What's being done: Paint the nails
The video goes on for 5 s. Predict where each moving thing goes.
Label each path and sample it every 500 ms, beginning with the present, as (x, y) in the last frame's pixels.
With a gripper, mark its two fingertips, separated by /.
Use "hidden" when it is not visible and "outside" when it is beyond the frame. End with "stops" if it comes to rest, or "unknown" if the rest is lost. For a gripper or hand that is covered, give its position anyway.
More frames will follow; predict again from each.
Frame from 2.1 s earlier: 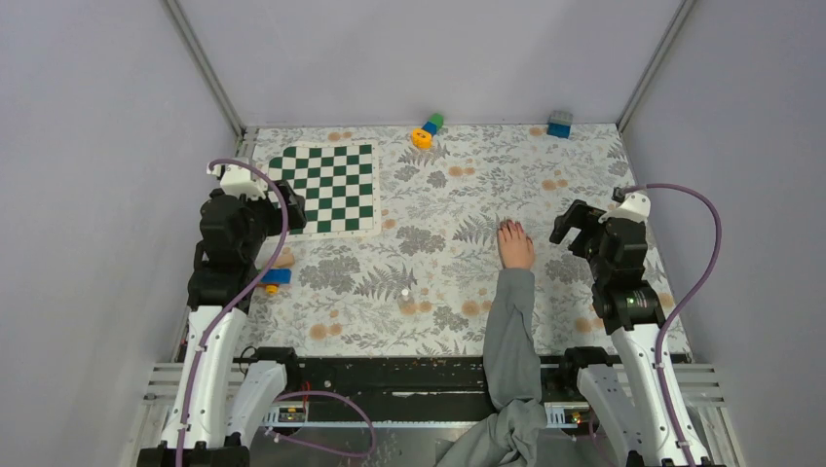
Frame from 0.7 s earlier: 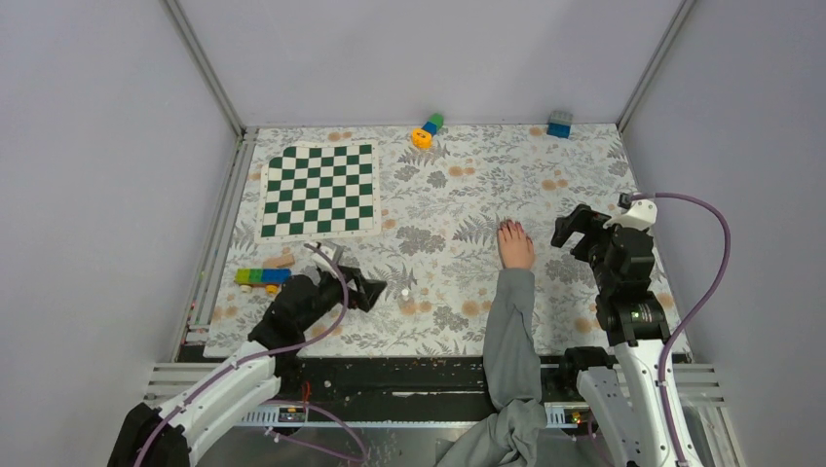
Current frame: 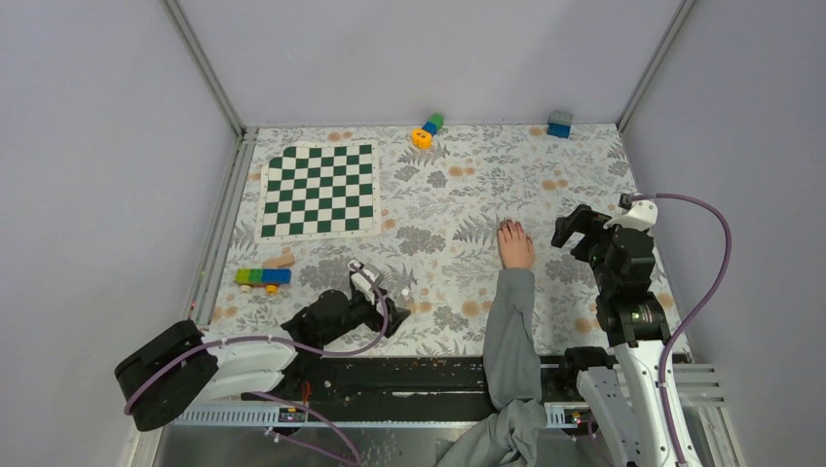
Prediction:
nail polish bottle with white cap: (405, 295) (405, 295) (408, 295) (420, 294) (444, 295) (437, 300) (441, 301) (441, 300) (441, 297) (441, 287) (440, 275)
robot's left gripper: (387, 290)/(409, 309) (395, 292)/(413, 307) (407, 297)/(412, 301) (421, 294)/(426, 299) (452, 304)/(453, 311) (439, 305)/(439, 312) (442, 306)/(442, 312) (442, 303)/(442, 309) (442, 303)/(442, 309) (444, 282)/(441, 311) (445, 272)/(442, 291)
robot's right gripper: (559, 219)/(596, 231) (559, 219)/(596, 231) (558, 220)/(596, 231) (547, 222)/(583, 231) (472, 262)/(486, 250) (462, 272)/(470, 250) (445, 288)/(449, 271) (435, 294)/(437, 281) (435, 284)/(435, 284) (443, 270)/(443, 268) (443, 260)/(444, 257)

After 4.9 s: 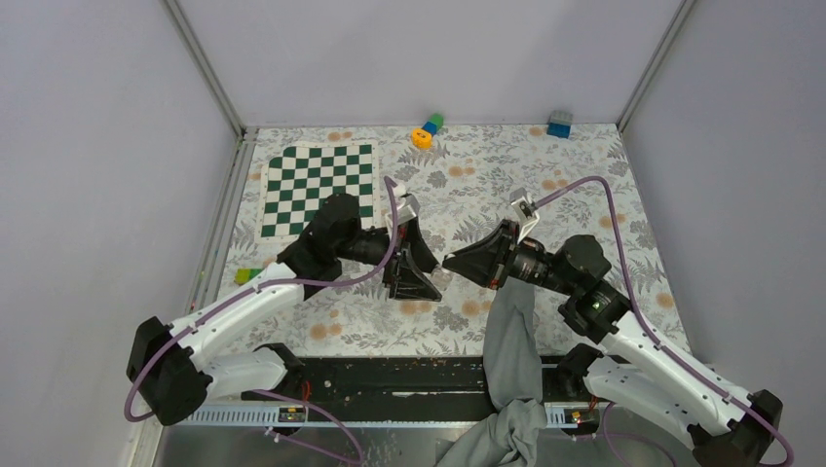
nail polish bottle with white cap: (440, 276) (441, 271) (442, 266) (444, 263) (435, 236) (423, 232) (429, 243) (429, 245) (429, 245) (430, 256) (431, 268)
robot's left gripper: (445, 273)/(442, 295) (446, 268)/(442, 283) (446, 274)/(444, 283) (445, 277)/(444, 282) (431, 243)/(433, 249) (422, 239)/(426, 245) (427, 249)/(431, 254) (428, 251)/(432, 256) (429, 251)/(433, 256) (437, 258)/(439, 264) (438, 279)/(436, 286)
robot's right gripper: (444, 260)/(444, 258) (441, 259)/(441, 256) (441, 257)/(442, 254) (438, 263)/(444, 248) (443, 246)/(457, 236) (444, 227)/(456, 225) (434, 228)/(446, 226) (425, 236)/(432, 235) (427, 234)/(431, 234) (428, 242)/(431, 239) (424, 264)/(424, 258)

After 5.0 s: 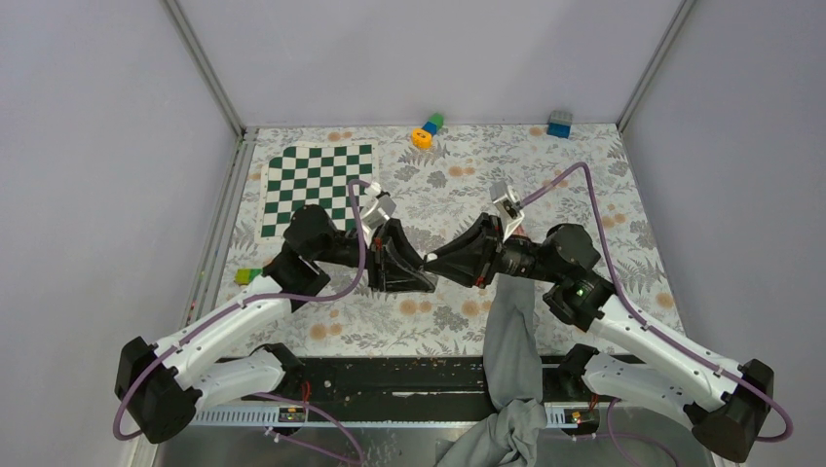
nail polish bottle with white cap: (431, 268) (431, 275) (426, 256) (422, 245) (422, 248) (422, 248) (422, 248) (423, 249) (428, 257) (432, 273) (432, 268)
robot's left gripper: (438, 279)/(436, 286) (438, 285)/(435, 292) (431, 263)/(433, 270) (423, 253)/(427, 259) (423, 255)/(427, 260) (423, 254)/(427, 259) (424, 255)/(428, 260) (423, 257)/(427, 262) (433, 264)/(435, 270) (438, 283)/(436, 291) (435, 293)/(433, 301)
robot's right gripper: (424, 264)/(424, 259) (425, 273)/(424, 263) (433, 260)/(447, 239) (432, 247)/(447, 240) (424, 239)/(435, 236) (421, 236)/(432, 234) (418, 235)/(426, 234) (422, 236)/(423, 235) (427, 243)/(428, 243) (428, 267)/(429, 264) (426, 278)/(427, 274)

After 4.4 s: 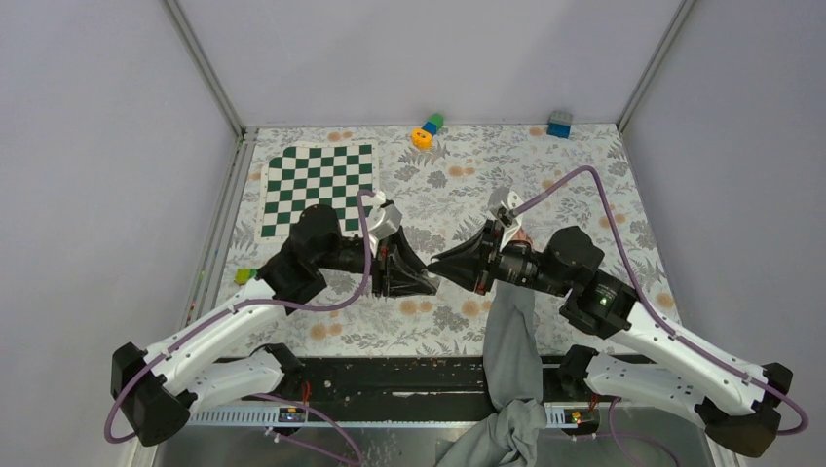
nail polish bottle with white cap: (432, 273) (432, 268) (431, 263) (427, 255) (424, 251) (422, 253) (424, 260) (424, 276) (422, 294) (425, 279) (425, 259)
robot's left gripper: (438, 280)/(437, 288) (435, 294)/(432, 302) (435, 275)/(436, 282) (426, 258)/(429, 264) (425, 257)/(428, 263) (425, 257)/(428, 263) (429, 260)/(432, 266) (433, 278)/(433, 286) (428, 307)/(424, 314) (432, 290)/(430, 298) (428, 266)/(430, 274)
robot's right gripper: (429, 264)/(430, 261) (426, 279)/(426, 275) (433, 271)/(448, 245) (443, 243)/(456, 237) (421, 242)/(434, 239) (418, 242)/(423, 241) (423, 244)/(425, 243) (420, 264)/(422, 261) (414, 296)/(413, 291) (418, 296)/(422, 260) (423, 258)/(440, 238)

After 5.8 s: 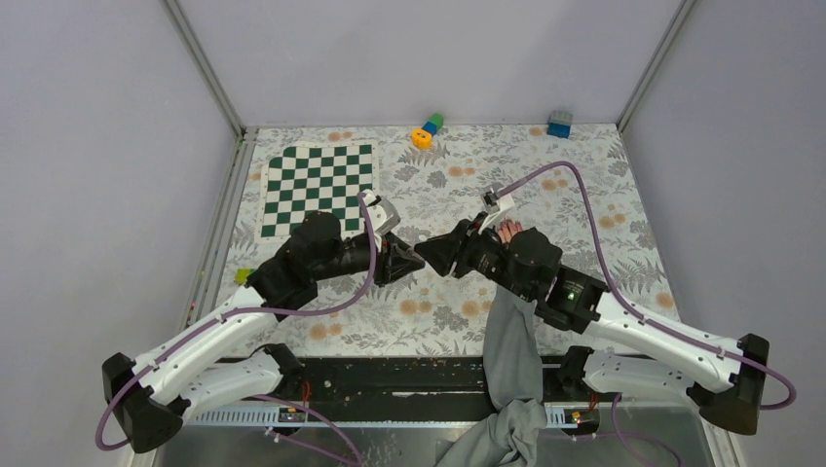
nail polish bottle with white cap: (419, 250) (418, 252) (418, 253) (421, 258) (419, 270) (415, 287) (418, 269) (419, 251) stops
robot's left gripper: (421, 256)/(424, 262) (420, 256)/(424, 263) (420, 258)/(423, 264) (423, 263)/(426, 270) (427, 281)/(427, 288) (424, 301)/(421, 309) (429, 289)/(428, 297) (422, 258)/(425, 265) stops
robot's right gripper: (416, 245)/(427, 240) (412, 242)/(422, 239) (417, 241)/(419, 241) (417, 247)/(419, 245) (413, 265)/(414, 262) (405, 286)/(405, 283) (415, 281)/(418, 265) (426, 248)/(436, 242) (414, 237)/(425, 234) stops

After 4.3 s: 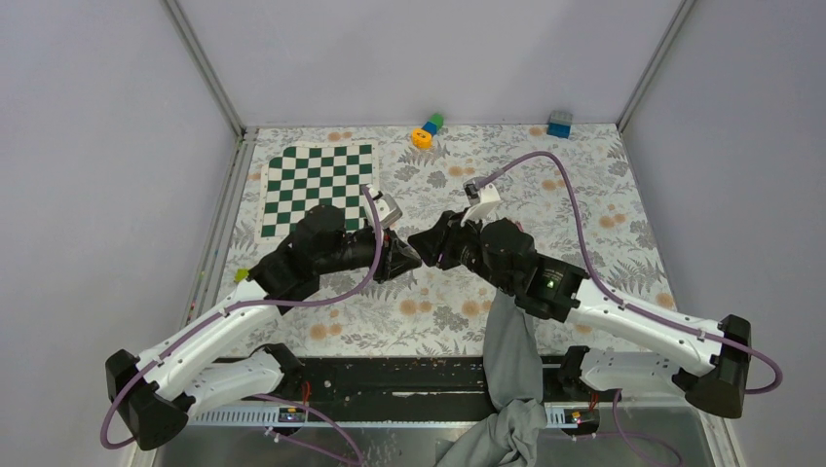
nail polish bottle with white cap: (416, 248) (417, 250) (418, 253) (417, 267) (415, 283) (416, 283) (418, 262) (415, 244) stops
robot's left gripper: (418, 256)/(422, 262) (418, 256)/(421, 262) (422, 260)/(425, 267) (426, 278)/(425, 286) (424, 294)/(421, 303) (425, 292)/(422, 301) (426, 272)/(426, 280) (418, 252)/(422, 259) stops
robot's right gripper: (409, 237)/(420, 235) (411, 236)/(417, 235) (414, 241)/(418, 238) (410, 261)/(412, 256) (407, 282)/(407, 274) (407, 286)/(407, 269) (417, 271)/(428, 240) (427, 246)/(442, 234) (411, 242)/(423, 235) (409, 235)/(420, 231) (411, 234)/(412, 234)

